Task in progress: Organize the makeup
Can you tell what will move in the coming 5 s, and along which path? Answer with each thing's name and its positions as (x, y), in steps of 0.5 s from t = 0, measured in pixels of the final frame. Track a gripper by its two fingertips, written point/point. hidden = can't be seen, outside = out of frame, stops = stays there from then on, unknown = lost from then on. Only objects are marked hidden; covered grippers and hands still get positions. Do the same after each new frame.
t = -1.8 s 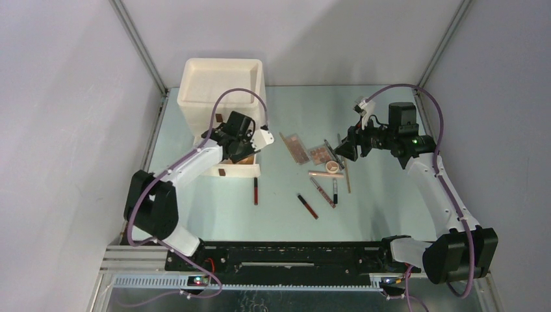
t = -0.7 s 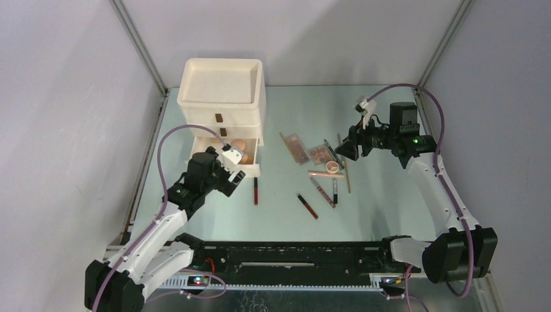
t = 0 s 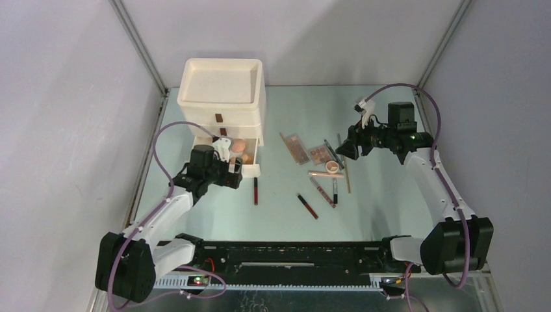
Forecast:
white drawer with brown handle: (225, 156) (225, 156) (225, 156) (225, 156) (225, 155) (225, 151) (225, 144) (225, 137) (226, 133) stops
orange makeup sponge: (245, 159) (245, 159) (245, 159) (245, 159) (245, 159) (246, 154) (246, 146) hidden hidden hidden hidden
robot's left gripper: (219, 170)/(241, 177) (217, 163)/(239, 164) (219, 163)/(240, 164) (239, 174)/(254, 189) (234, 180)/(238, 202) (233, 169)/(234, 190) (228, 158)/(228, 179) (230, 149)/(229, 169) (233, 140)/(230, 161) (228, 137)/(230, 160) (219, 142)/(240, 156)

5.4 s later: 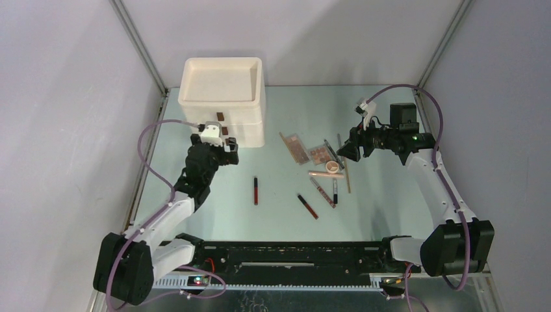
white drawer with brown handle: (225, 121) (225, 121) (225, 121) (225, 120) (225, 119) (226, 118) (226, 118) (226, 125) (226, 134) (226, 139) (226, 140)
robot's left gripper: (212, 142)/(236, 145) (212, 147)/(233, 144) (214, 132)/(232, 129) (219, 131)/(231, 130) (223, 129)/(228, 128) (225, 129)/(225, 129) (225, 127)/(225, 127) (226, 139)/(226, 139) (227, 154)/(227, 154) (226, 165)/(227, 165) (223, 173)/(236, 192)

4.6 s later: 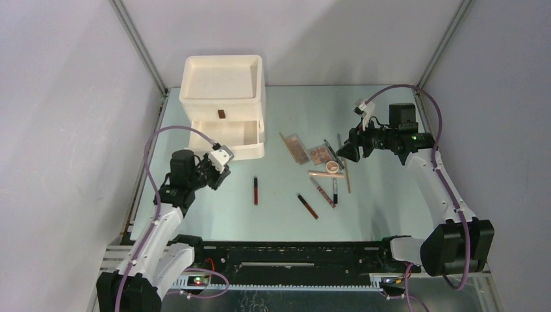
thin gold makeup pencil: (347, 175) (347, 175) (347, 175) (347, 175) (347, 175) (347, 175) (347, 175) (347, 175) (354, 172) (367, 166) (362, 150)
robot's left gripper: (225, 167)/(230, 172) (223, 173)/(236, 193) (240, 176)/(247, 202) (244, 170)/(252, 196) (242, 169)/(251, 194) (241, 168)/(250, 193) (241, 168)/(250, 193) (241, 168)/(250, 193) (240, 167)/(250, 192) (240, 167)/(250, 192) (247, 163)/(257, 188)
robot's right gripper: (337, 153)/(345, 143) (336, 153)/(345, 143) (331, 158)/(342, 146) (323, 173)/(336, 158) (328, 171)/(341, 159) (338, 155)/(347, 149) (343, 167)/(352, 163) (346, 184)/(356, 179) (354, 181)/(360, 179) (371, 178)/(371, 178) (370, 161)/(370, 161)

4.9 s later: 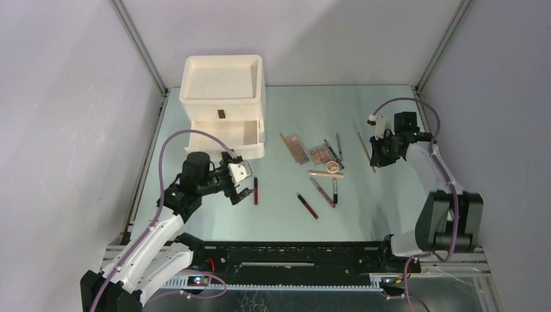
thin gold makeup pencil: (367, 152) (323, 136) (297, 130) (294, 133) hidden hidden (229, 143) stops
robot's left gripper: (245, 165)/(255, 190) (268, 130)/(278, 148) (291, 124)/(296, 135) (300, 130)/(300, 130) (258, 119)/(258, 119) (228, 128)/(228, 128) (225, 128)/(227, 140) (216, 118)/(227, 142) (209, 124)/(231, 145) stops
robot's right gripper: (371, 164)/(371, 164) (326, 150)/(326, 150) (304, 147)/(304, 147) (303, 150)/(303, 149) (323, 158)/(328, 143) (324, 167)/(330, 153) (327, 164)/(335, 152) (310, 160)/(320, 148) (281, 137)/(291, 129) (284, 159)/(291, 153) (288, 159)/(295, 154)

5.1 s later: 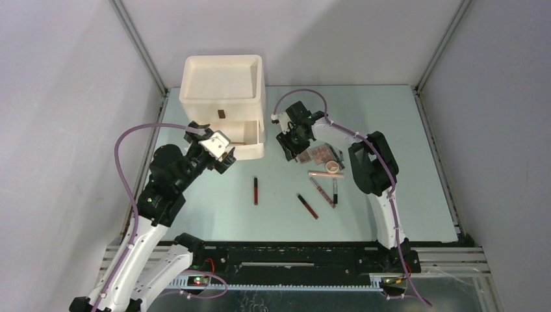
thin gold makeup pencil: (288, 147) (288, 147) (286, 150) (305, 108) (292, 111) (286, 120) hidden hidden hidden hidden hidden
robot's left gripper: (211, 125)/(234, 146) (211, 125)/(234, 146) (210, 125)/(233, 146) (241, 122)/(259, 142) (281, 112)/(290, 126) (294, 118)/(295, 119) (251, 108)/(251, 108) (231, 121)/(231, 122) (227, 129)/(228, 134) (221, 118)/(228, 138) (213, 125)/(229, 147)
robot's right gripper: (288, 159)/(295, 153) (291, 160)/(297, 155) (296, 157)/(296, 157) (312, 124)/(312, 124) (302, 131)/(302, 131) (299, 140)/(299, 137) (312, 148)/(319, 128) (319, 154)/(330, 136) (329, 150)/(346, 139) (337, 146)/(351, 140) (338, 145)/(349, 142)

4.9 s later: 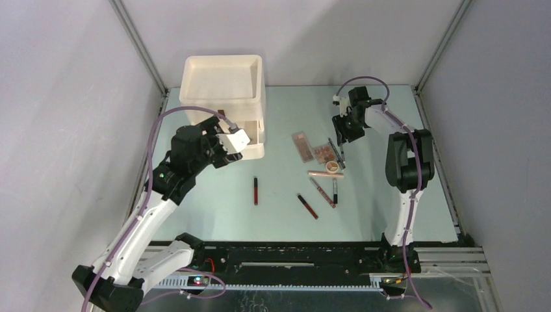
thin gray makeup pencil: (341, 147) (343, 145) (355, 125) (336, 109) (305, 140) (297, 147) hidden hidden hidden hidden hidden
robot's left gripper: (213, 123)/(228, 146) (215, 130)/(230, 153) (219, 128)/(238, 150) (254, 126)/(269, 147) (285, 121)/(292, 141) (296, 131)/(297, 138) (278, 129)/(278, 129) (236, 125)/(236, 125) (231, 134)/(231, 135) (226, 124)/(232, 140) (212, 115)/(229, 135)
robot's right gripper: (339, 144)/(349, 141) (341, 149)/(348, 146) (354, 138)/(354, 138) (334, 106)/(334, 106) (300, 144)/(300, 144) (298, 148)/(298, 148) (310, 155)/(314, 134) (317, 166)/(324, 146) (319, 165)/(331, 149) (333, 161)/(347, 151) (340, 157)/(349, 152)

